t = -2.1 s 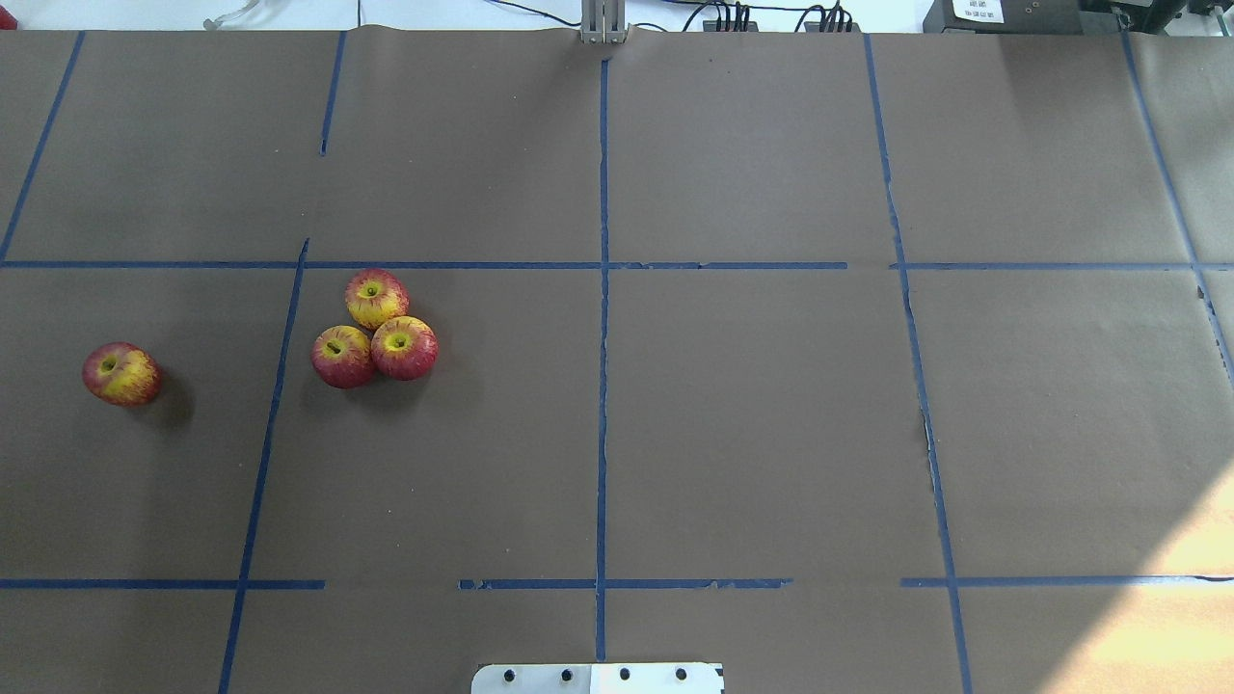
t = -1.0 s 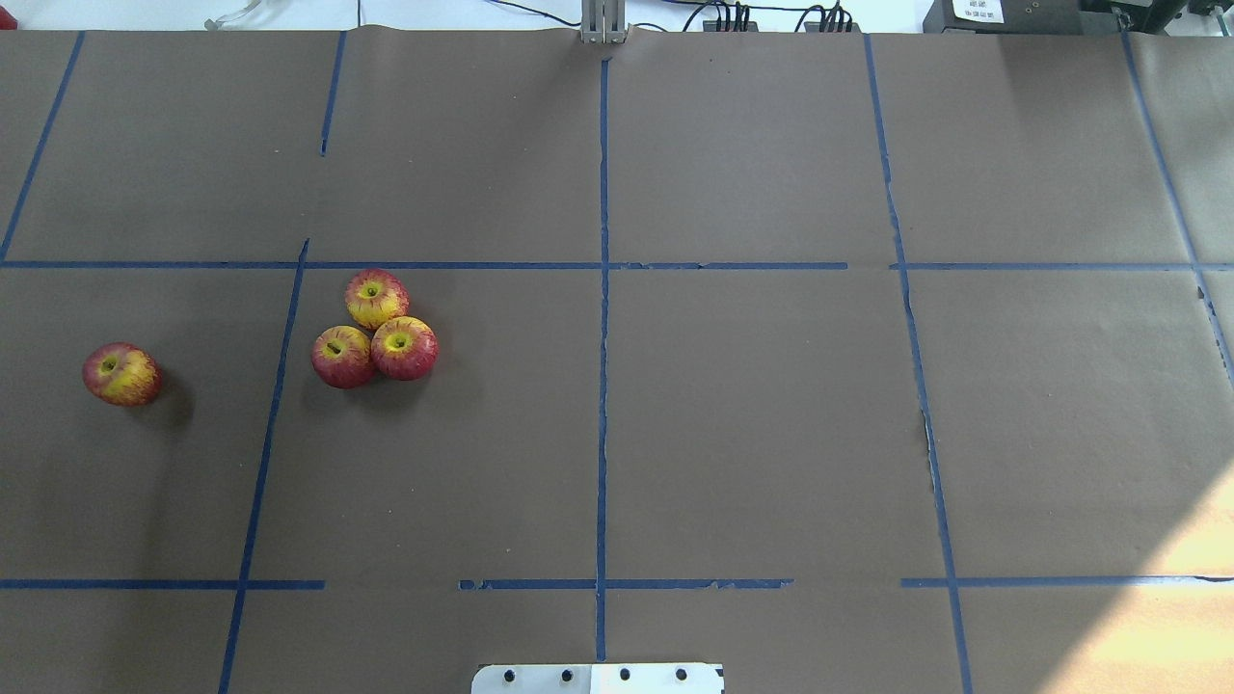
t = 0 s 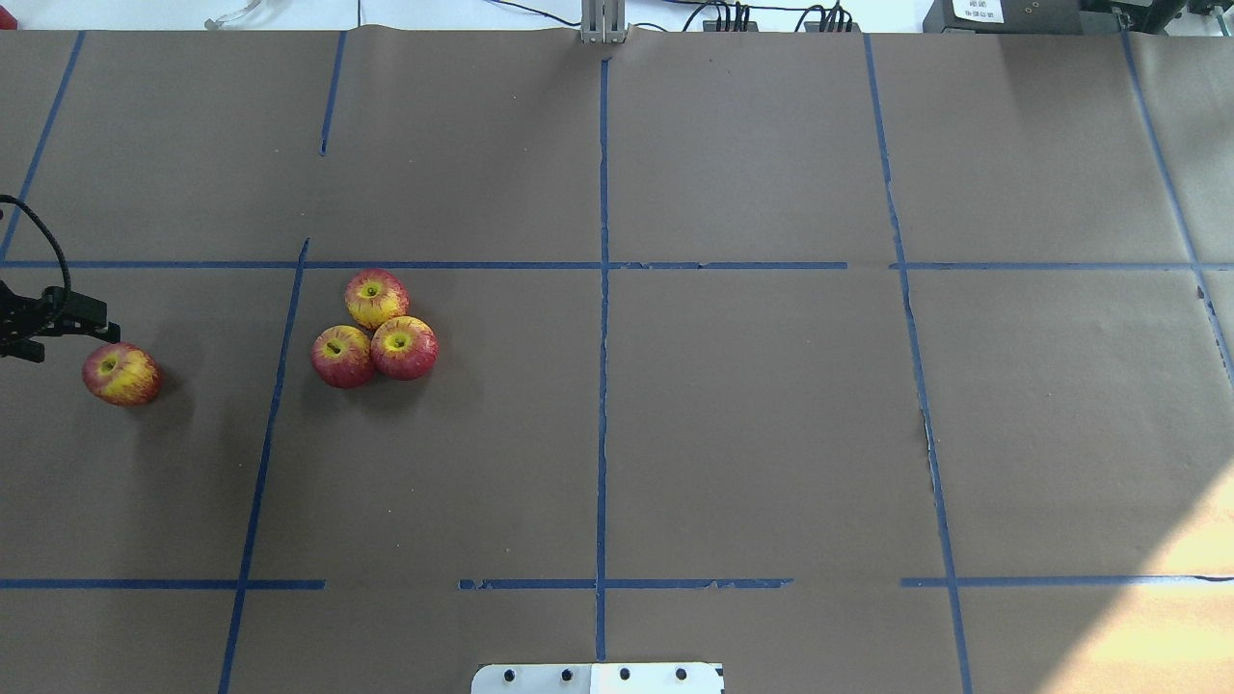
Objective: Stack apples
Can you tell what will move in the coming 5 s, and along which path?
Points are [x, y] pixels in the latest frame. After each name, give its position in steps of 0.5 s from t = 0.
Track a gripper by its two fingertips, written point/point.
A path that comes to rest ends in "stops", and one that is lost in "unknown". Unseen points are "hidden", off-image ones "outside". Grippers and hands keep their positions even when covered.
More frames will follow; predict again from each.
red-yellow apple: [121, 374] [121, 374] [121, 374] [121, 374] [135, 362] [217, 324] [330, 310] [354, 313] stops
robot's left gripper: [42, 354]/[114, 338] [64, 364]/[136, 348] [85, 374]/[156, 359] [93, 382]/[160, 369] [112, 370]/[167, 360] [206, 323]/[262, 306] [318, 315]/[374, 299] [334, 321]/[390, 307] [337, 326]/[392, 312] [336, 328]/[393, 314] [326, 325]/[398, 307]

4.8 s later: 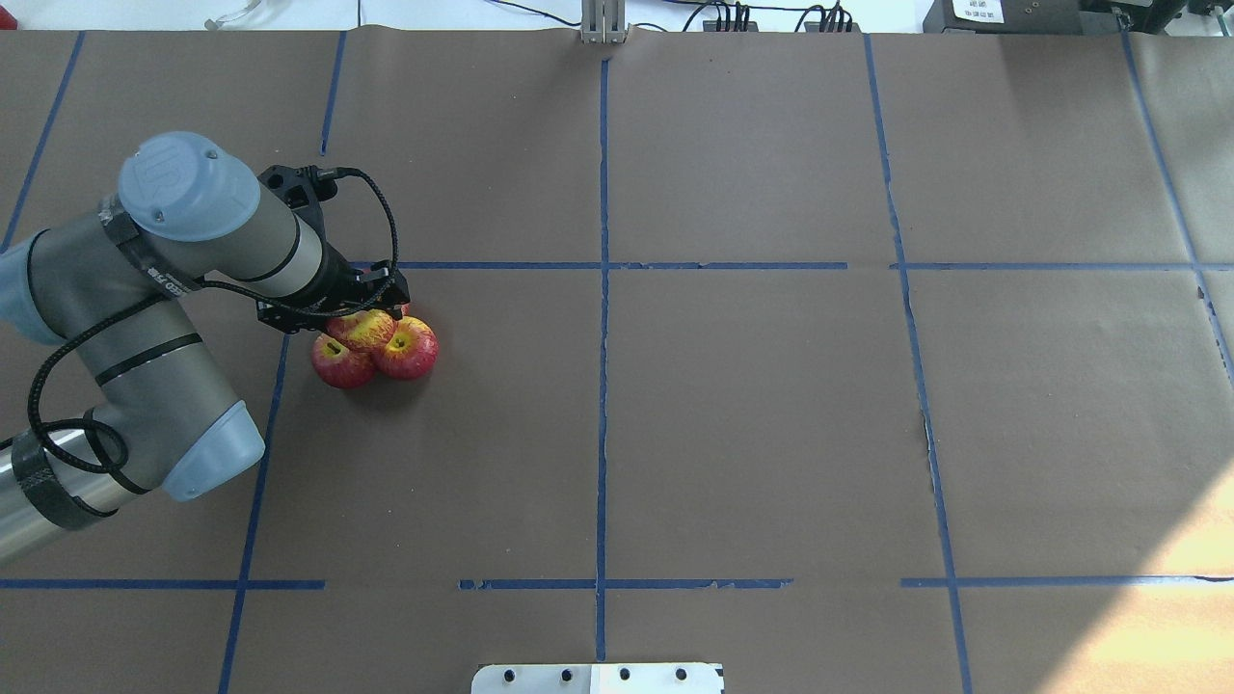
robot's left gripper: [328, 328]/[399, 311] [311, 305]/[384, 287] [175, 238]/[258, 228] outside outside outside outside outside outside stops

